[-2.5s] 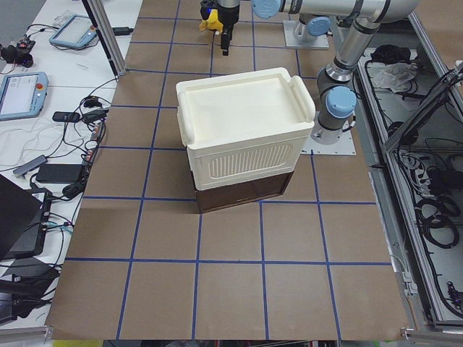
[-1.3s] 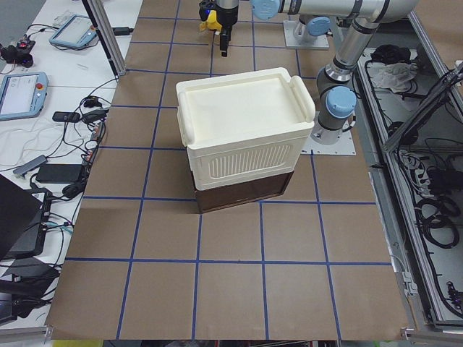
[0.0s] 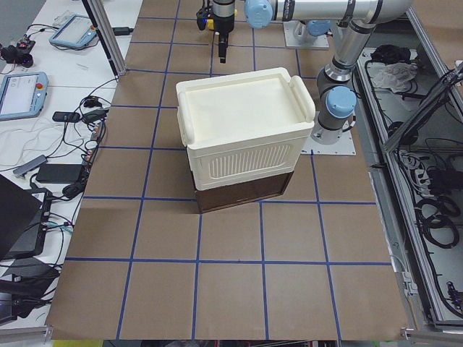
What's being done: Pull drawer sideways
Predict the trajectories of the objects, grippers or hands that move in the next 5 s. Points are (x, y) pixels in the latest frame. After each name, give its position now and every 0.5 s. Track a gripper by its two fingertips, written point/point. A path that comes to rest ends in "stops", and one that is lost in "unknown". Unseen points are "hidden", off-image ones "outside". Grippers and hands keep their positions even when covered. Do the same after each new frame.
black gripper: (223, 63)/(221, 57) (220, 71)/(219, 65) (218, 78)/(216, 72) (215, 84)/(214, 79) (213, 91)/(212, 85) (211, 97)/(210, 91) (211, 100)/(209, 94) stops

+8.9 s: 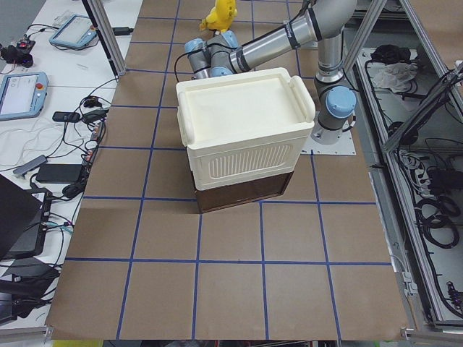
black gripper: (212, 105)/(211, 99) (211, 105)/(210, 100) (210, 105)/(209, 100) (210, 105)/(208, 100) (210, 103)/(208, 98) (210, 102)/(208, 97) (210, 99)/(209, 94) (211, 97)/(209, 92) (210, 95)/(209, 90) stops

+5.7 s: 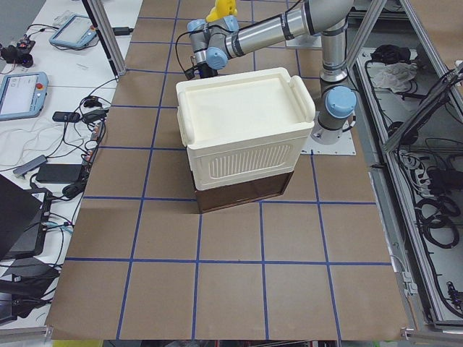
black gripper: (211, 90)/(209, 85) (210, 88)/(209, 83) (210, 87)/(209, 81) (210, 85)/(208, 80) (210, 85)/(208, 79) (210, 84)/(208, 78) (212, 77)/(207, 76) (214, 70)/(211, 67) (217, 62)/(216, 56) (218, 64)/(217, 58) (219, 66)/(217, 60)

